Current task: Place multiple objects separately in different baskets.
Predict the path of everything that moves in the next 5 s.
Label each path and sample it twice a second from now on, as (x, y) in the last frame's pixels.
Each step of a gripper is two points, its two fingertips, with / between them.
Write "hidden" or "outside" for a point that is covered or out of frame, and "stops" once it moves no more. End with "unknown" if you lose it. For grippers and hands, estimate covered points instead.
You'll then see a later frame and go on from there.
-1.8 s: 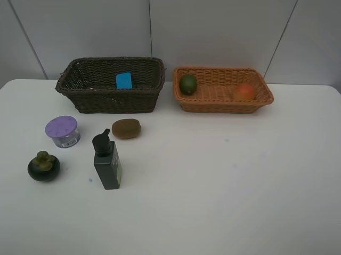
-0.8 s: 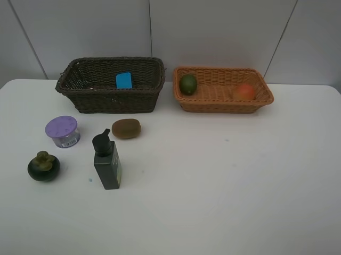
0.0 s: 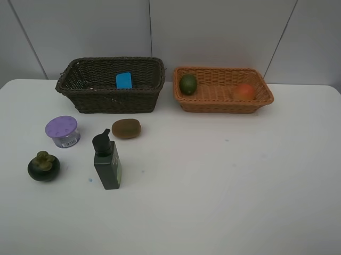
dark mangosteen: (44, 167) (44, 167) (44, 167) (44, 167) (44, 167) (44, 167) (44, 167) (44, 167) (44, 167) (42, 167) (35, 151)
left gripper: outside outside outside outside (41, 149)/(36, 131) (47, 172)/(45, 154) (50, 176)/(52, 159) (56, 177)/(57, 160) (59, 173)/(58, 160) (58, 173)/(57, 161) (53, 156)/(51, 144)

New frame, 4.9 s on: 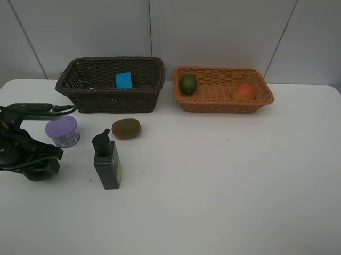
dark mangosteen: (39, 167) (28, 99) (104, 22) (172, 25) (193, 56) (203, 74) (210, 88) (212, 92) stops
left gripper: (55, 172)/(54, 160) (49, 105)/(44, 94) (118, 29)/(109, 22) (185, 35)/(179, 25) (206, 64)/(200, 55) (209, 74)/(207, 62) (208, 76)/(209, 63) (183, 69)/(197, 58) (150, 59)/(179, 53) (121, 65)/(163, 62) (102, 99)/(147, 98)

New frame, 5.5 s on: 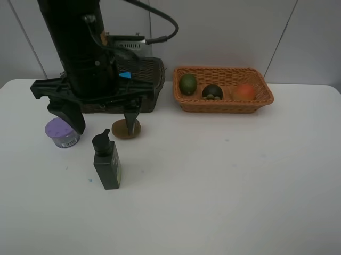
dark pump bottle: (107, 160) (107, 160) (107, 160) (107, 160) (107, 160) (107, 160) (107, 160) (107, 130) (108, 95) (105, 70) (95, 72)
left gripper: (81, 134)/(131, 135) (79, 142)/(127, 143) (78, 150)/(124, 150) (82, 156)/(125, 157) (85, 163)/(126, 163) (86, 167)/(123, 168) (92, 166)/(119, 166) (94, 136)/(118, 137) (94, 99)/(119, 100) (92, 74)/(117, 74) (84, 76)/(106, 76)

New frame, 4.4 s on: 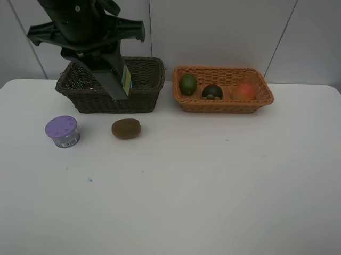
dark pump bottle: (108, 69) (98, 72) (88, 74) (81, 76) (85, 79) (105, 84) (106, 87) stops
left gripper: (94, 73)/(120, 74) (86, 75)/(109, 76) (78, 78)/(98, 78) (72, 81)/(89, 79) (71, 81)/(91, 80) (65, 77)/(97, 76) (70, 71)/(102, 70) (92, 60)/(127, 62) (116, 100)/(127, 93) (125, 128)/(127, 114) (125, 135)/(126, 120)

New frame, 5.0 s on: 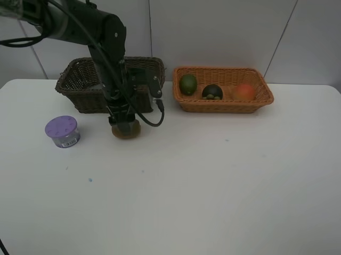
brown kiwi: (126, 129) (126, 129) (126, 129) (126, 129) (125, 129) (125, 125) (147, 89) (179, 49) (205, 40) (207, 64) (206, 73)
left gripper: (125, 135)/(126, 120) (126, 138)/(127, 123) (127, 141)/(127, 125) (127, 140)/(126, 125) (126, 138)/(126, 125) (124, 134)/(125, 122) (141, 103)/(147, 88) (171, 73)/(179, 55) (202, 67)/(207, 49) (211, 86)/(213, 70) (211, 95)/(212, 77)

